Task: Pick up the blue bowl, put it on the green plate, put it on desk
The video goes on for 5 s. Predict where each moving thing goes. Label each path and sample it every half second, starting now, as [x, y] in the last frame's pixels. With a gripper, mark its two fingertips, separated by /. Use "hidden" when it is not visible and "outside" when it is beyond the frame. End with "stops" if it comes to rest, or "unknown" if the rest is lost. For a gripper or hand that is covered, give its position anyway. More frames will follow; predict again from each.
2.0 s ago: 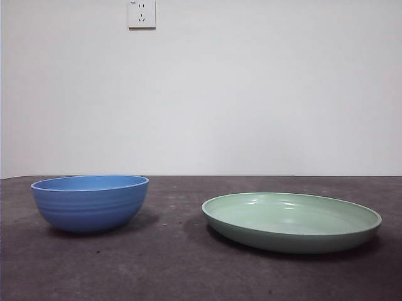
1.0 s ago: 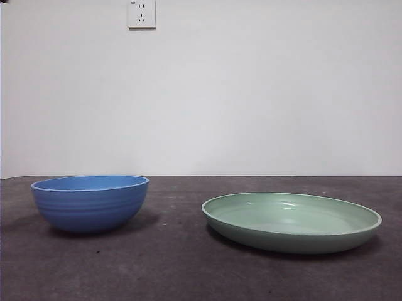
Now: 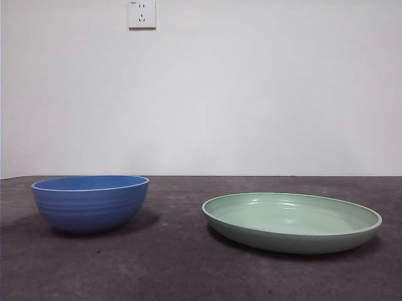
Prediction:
blue bowl: [90, 204] [90, 204] [90, 204] [90, 204] [90, 204] [90, 204] [90, 196] [117, 164] [224, 155] [288, 178] [293, 202]
left gripper: outside [57, 11]/[55, 14] [57, 18]/[47, 29] [68, 38]/[17, 86] [72, 111]/[9, 152] [78, 169]/[20, 197] [62, 188]/[42, 198] [77, 163]/[71, 166] [182, 147]/[176, 149] [243, 165]/[238, 167] [255, 173]/[229, 177]
right gripper: outside [361, 3]/[364, 6] [370, 16]/[373, 20] [372, 17]/[375, 22] [373, 20]/[377, 25] [374, 21]/[378, 26] [375, 20]/[378, 24] [378, 15]/[382, 19] outside outside outside

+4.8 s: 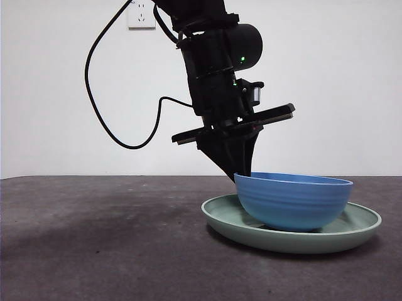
blue bowl: [293, 202] [293, 202] [293, 202] [293, 202] [293, 202] [293, 202] [292, 202] [290, 202] [288, 202] [279, 193] [231, 176]
green plate: [291, 223] [291, 223] [291, 223] [291, 223] [291, 223] [291, 223] [291, 223] [291, 223] [291, 223] [284, 213] [235, 197]
left gripper: [247, 187]/[242, 188] [267, 146]/[208, 155] [231, 24]/[174, 51] outside outside outside outside outside outside outside outside
right gripper: outside outside outside outside outside [390, 143]/[401, 144] [365, 179]/[401, 183] [346, 210]/[389, 216] [343, 217]/[366, 220] [335, 206]/[344, 205] [293, 185]/[300, 183]

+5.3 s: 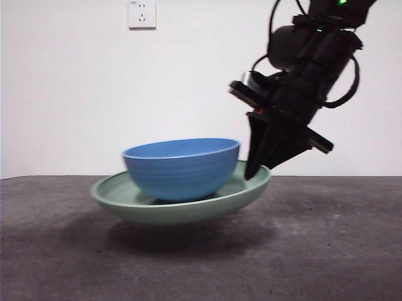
blue bowl: [182, 169] [170, 201] [175, 206] stops
green plate: [181, 191] [170, 225] [173, 230] stops
right gripper: [247, 179]/[254, 178] [239, 211]/[248, 210] [231, 205]/[263, 216] [253, 142]/[290, 156] outside outside outside outside outside outside outside

